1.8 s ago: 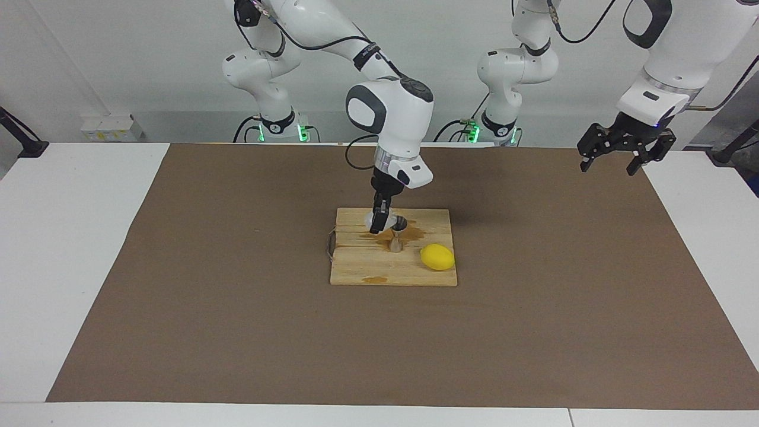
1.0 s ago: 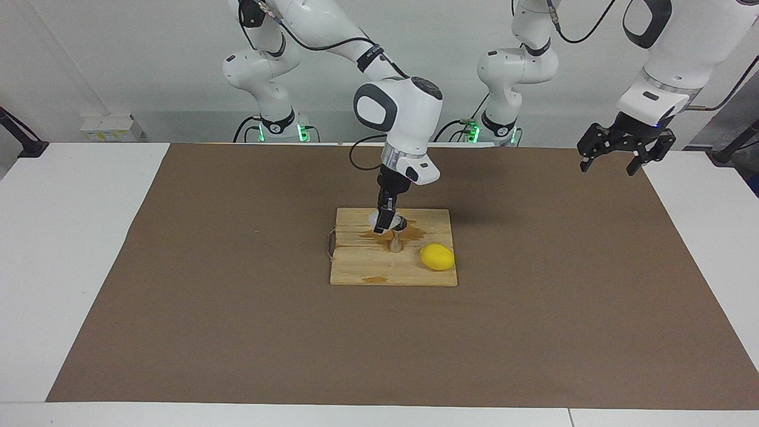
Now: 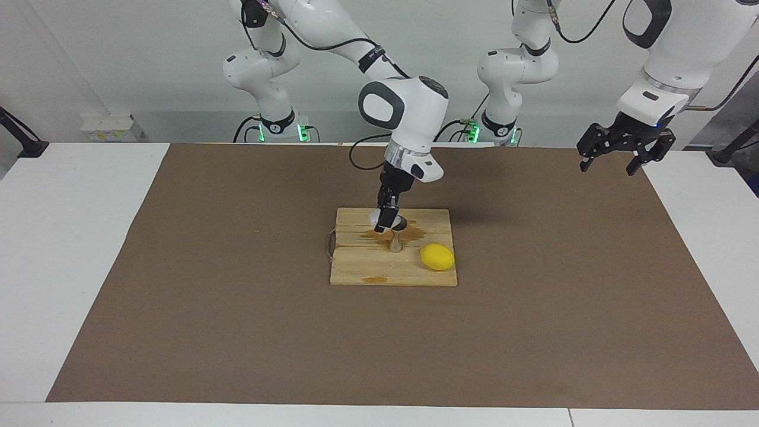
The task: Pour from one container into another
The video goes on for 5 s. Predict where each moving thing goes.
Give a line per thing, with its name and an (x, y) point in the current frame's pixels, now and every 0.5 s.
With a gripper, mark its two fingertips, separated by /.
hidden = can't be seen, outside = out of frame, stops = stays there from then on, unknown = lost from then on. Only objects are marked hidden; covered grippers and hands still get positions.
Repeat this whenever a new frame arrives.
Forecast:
small clear glass cup: (383, 218) (383, 218) (383, 218) (383, 218) (382, 218) (380, 218) (374, 217) (362, 217) (343, 221) (319, 226) (293, 231)
robot's right gripper: (378, 233)/(377, 221) (378, 233)/(377, 222) (377, 234)/(376, 222) (377, 234)/(376, 222) (377, 233)/(377, 221) (374, 233)/(376, 221) (367, 230)/(371, 218) (351, 233)/(357, 219) (335, 239)/(342, 223) (312, 244)/(319, 226) (292, 249)/(298, 231)

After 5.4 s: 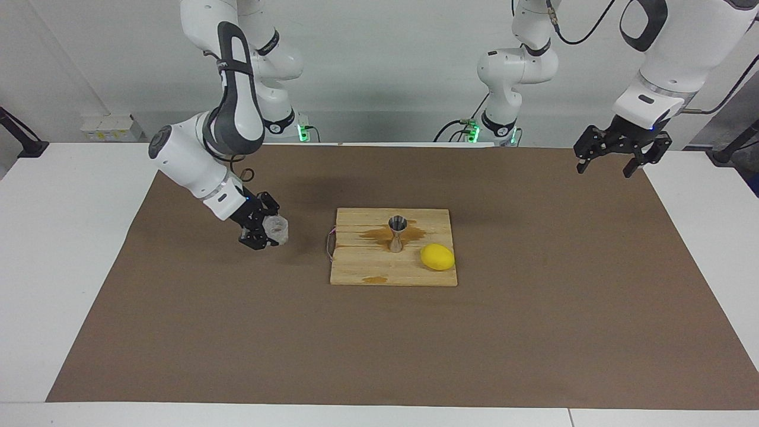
robot's right gripper: (278, 246)/(284, 229) (274, 245)/(279, 230) (267, 246)/(272, 231) (268, 247)/(273, 233) (268, 248)/(273, 233) (264, 252)/(272, 227) (261, 250)/(270, 225) (259, 248)/(269, 223) (266, 245)/(277, 219) (252, 240)/(267, 213) (223, 234)/(247, 207)

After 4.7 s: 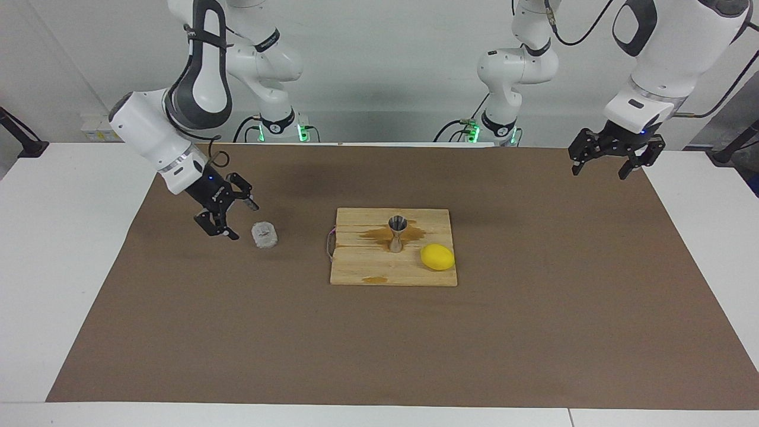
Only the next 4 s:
robot's right gripper: (239, 238)/(257, 211) (215, 223)/(243, 197) (199, 210)/(239, 190) (184, 192)/(229, 186) (193, 166)/(234, 171) (189, 162)/(230, 169) (192, 164)/(232, 170) stops

